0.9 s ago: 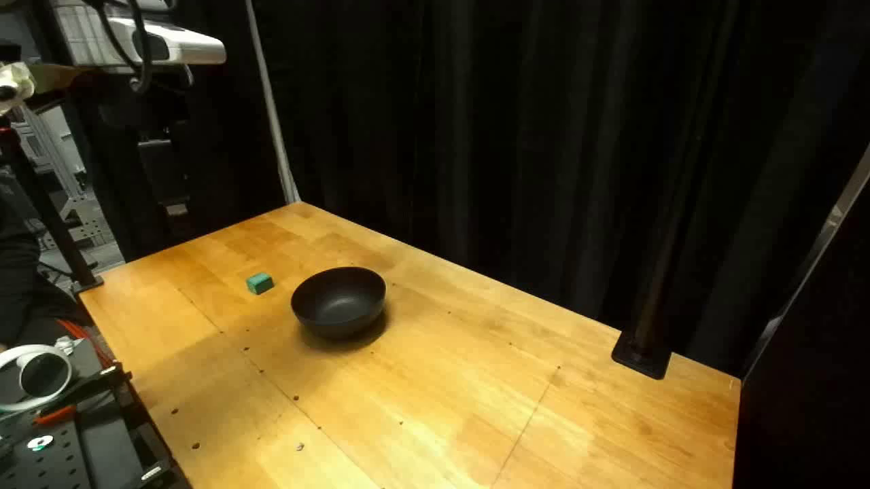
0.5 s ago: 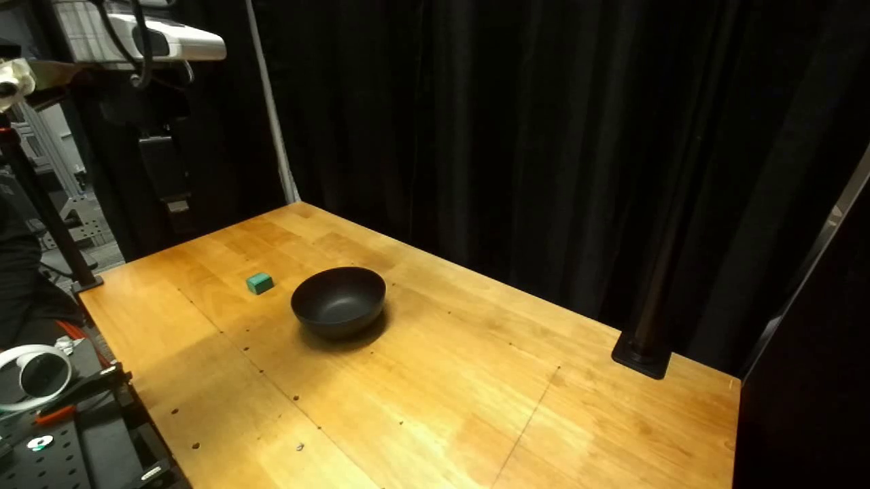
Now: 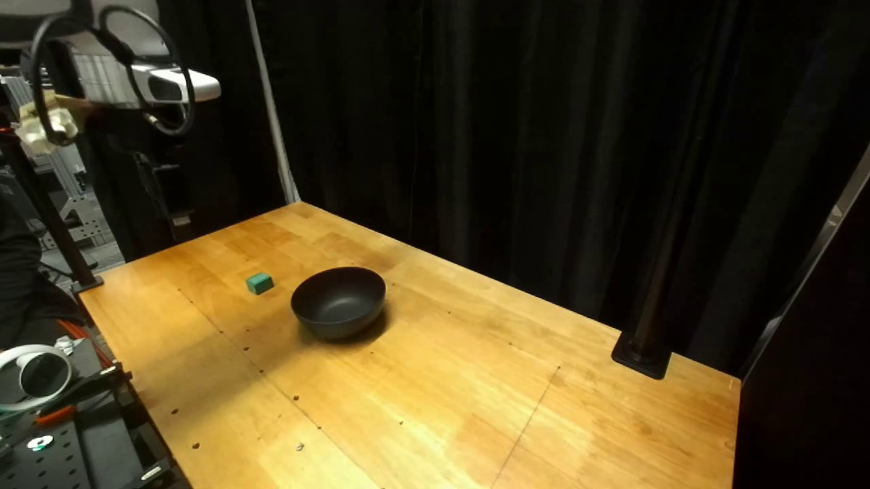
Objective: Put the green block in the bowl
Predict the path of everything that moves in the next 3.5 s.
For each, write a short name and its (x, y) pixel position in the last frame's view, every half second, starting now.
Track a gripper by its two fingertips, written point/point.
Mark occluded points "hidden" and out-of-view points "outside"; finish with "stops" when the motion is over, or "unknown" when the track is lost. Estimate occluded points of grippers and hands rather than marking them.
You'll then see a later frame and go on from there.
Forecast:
green block: (260, 283) (260, 283) (260, 283) (260, 283) (260, 283) (292, 289) (324, 295) (349, 300)
robot gripper: (185, 236)/(154, 221) (193, 258)/(156, 243) (237, 262)/(207, 250) (268, 279)/(240, 267) (265, 287)/(252, 280) (286, 274)/(270, 267) (308, 262)/(289, 255) (325, 253)/(304, 244)

